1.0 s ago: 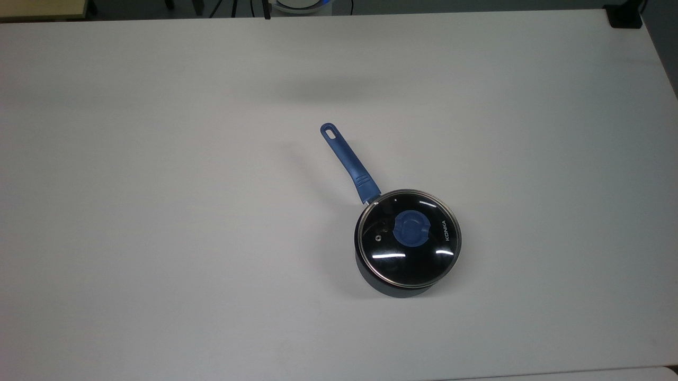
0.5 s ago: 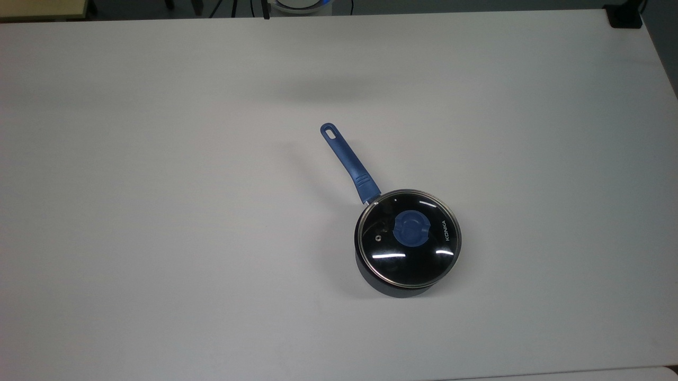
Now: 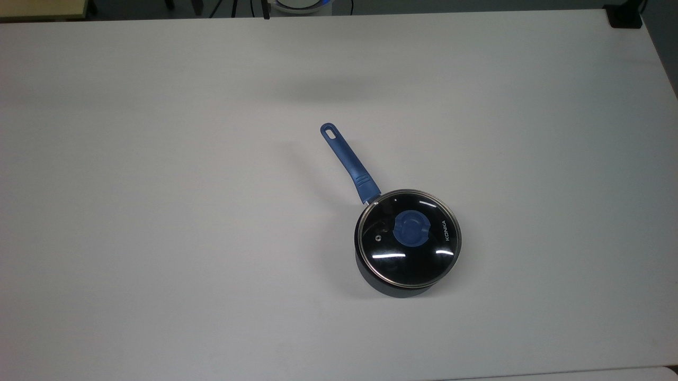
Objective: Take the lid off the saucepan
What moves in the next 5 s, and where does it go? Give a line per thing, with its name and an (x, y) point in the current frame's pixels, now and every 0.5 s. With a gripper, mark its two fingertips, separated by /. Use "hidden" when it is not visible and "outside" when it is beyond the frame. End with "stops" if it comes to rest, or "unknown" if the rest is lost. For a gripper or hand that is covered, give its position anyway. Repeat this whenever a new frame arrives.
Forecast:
glass lid with blue knob: (410, 238) (410, 238) (410, 238) (410, 238) (410, 238) (410, 238) (410, 238) (410, 239) (410, 240) (394, 222) (299, 143)
gripper: (204, 12)/(265, 16) (204, 13)/(265, 17) (199, 38)/(261, 37) (270, 114)/(326, 125) (345, 174)/(399, 191) (377, 211)/(428, 231) (386, 216)/(439, 235) (387, 224)/(435, 241) (395, 230)/(428, 242) (388, 217)/(423, 229) (286, 135)/(323, 147)

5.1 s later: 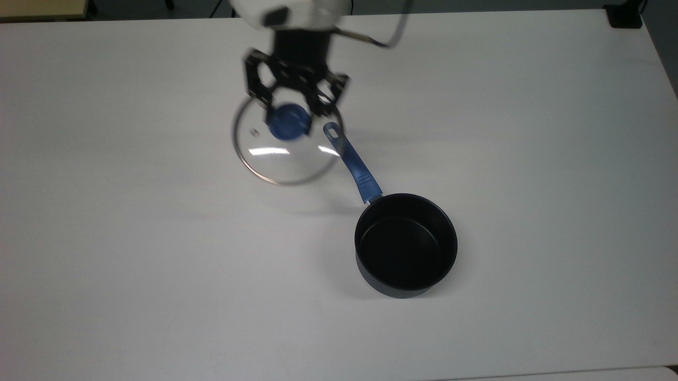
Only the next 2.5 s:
glass lid with blue knob: (289, 134) (240, 95) (235, 104) (244, 115) stops
gripper: (274, 125)/(310, 136) (216, 79)/(250, 85) (222, 100)/(251, 104) (223, 105)/(258, 109) (206, 65)/(256, 75) (218, 2)/(273, 14)

